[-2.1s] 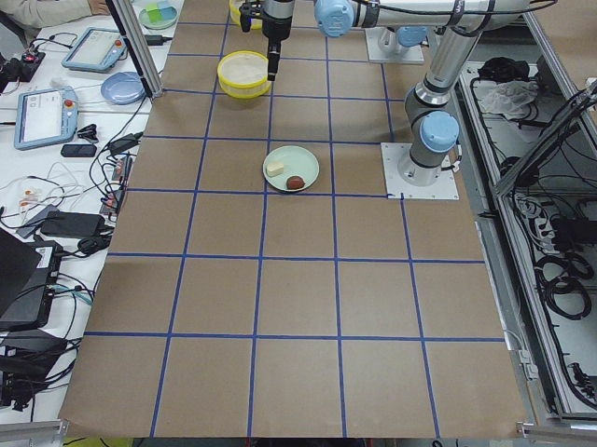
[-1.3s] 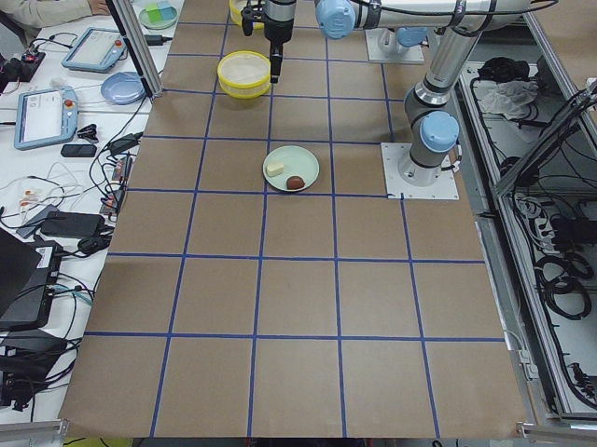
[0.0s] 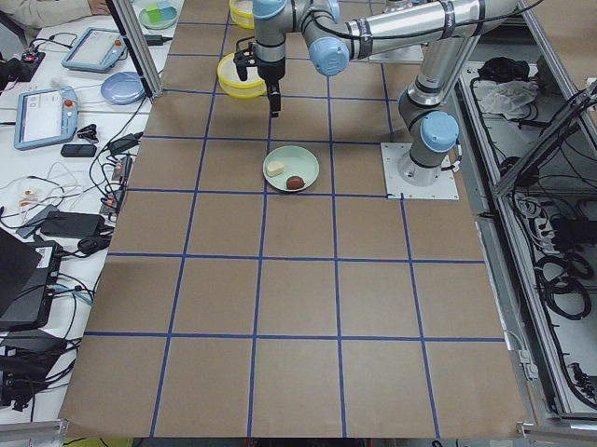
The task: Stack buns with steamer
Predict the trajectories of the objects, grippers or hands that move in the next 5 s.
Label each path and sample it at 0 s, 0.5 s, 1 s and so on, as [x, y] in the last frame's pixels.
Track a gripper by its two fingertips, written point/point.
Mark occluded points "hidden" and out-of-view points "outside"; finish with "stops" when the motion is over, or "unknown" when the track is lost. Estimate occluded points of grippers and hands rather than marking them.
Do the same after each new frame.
pale yellow bun: [275, 169] [275, 169] [275, 169] [274, 169] [268, 167] [260, 156] [256, 120] [252, 84] [249, 64] [247, 72] [246, 77]
robot's left gripper: [275, 117]/[270, 97] [271, 144]/[263, 125] [275, 161]/[265, 144] [280, 170]/[271, 155] [278, 169]/[274, 164] [258, 155]/[257, 154] [241, 107]/[240, 106] [232, 67]/[231, 65] [244, 60]/[243, 58] [254, 71]/[253, 70] [255, 74]/[247, 64]
robot's right gripper: outside outside outside [259, 0]/outside [259, 0]/outside outside outside outside outside stops

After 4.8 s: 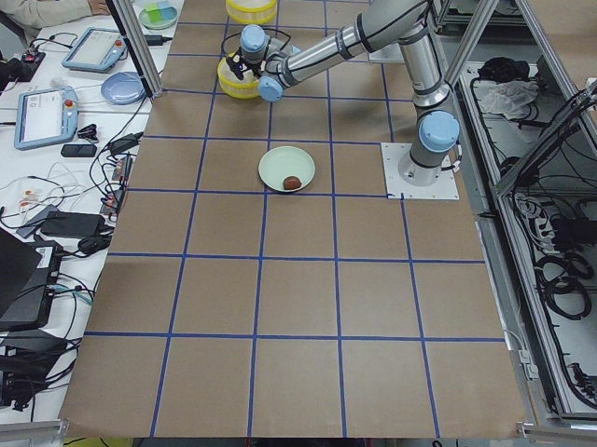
brown bun: [291, 183] [291, 183] [291, 183] [291, 183] [291, 183] [291, 183] [291, 183] [290, 182] [287, 180] [269, 159] [251, 138]
yellow steamer tier: [252, 7] [250, 11] [248, 16] [249, 33] [247, 42] [245, 50] [243, 57] stops
robot's left gripper: [255, 74]/[251, 68] [252, 70]/[240, 55] [240, 71]/[228, 53] [236, 109]/[228, 89] [255, 147]/[251, 128] [281, 179]/[277, 159] [289, 186]/[284, 167] [290, 186]/[287, 174] [285, 181]/[284, 179] [266, 169]/[265, 168] [248, 140]/[247, 138]
robot's right gripper: outside outside [255, 6]/[255, 4] [258, 25]/[258, 24] [251, 42]/[252, 41] [251, 47]/[252, 46] [251, 47]/[252, 46] [251, 47]/[252, 46] [253, 47]/[254, 46] [253, 47]/[254, 45] [250, 48]/[256, 40]

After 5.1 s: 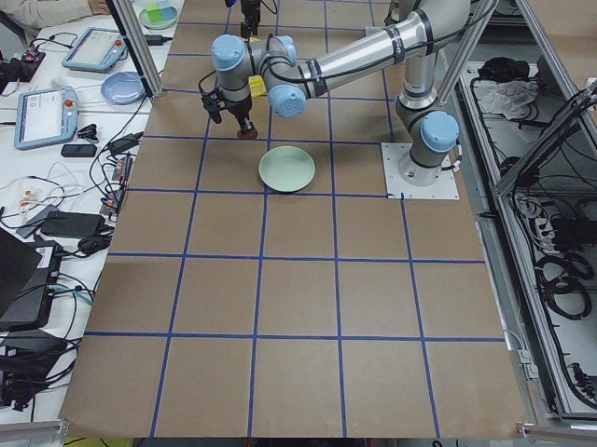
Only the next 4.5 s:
brown bun: [247, 134] [238, 107] [233, 80] [235, 55] [240, 48] [242, 54] [236, 61] stops
robot's left gripper: [246, 133]/[245, 132] [239, 107]/[238, 105] [229, 80]/[228, 78] [225, 54]/[224, 53] [231, 44]/[230, 43] [241, 52]/[239, 50] [243, 56]/[232, 38] [231, 65]/[219, 42] [249, 93]/[243, 74] [264, 89]/[264, 72]
robot's right gripper: [249, 47]/[255, 39] [244, 36]/[252, 26] [259, 3]/outside outside outside stops

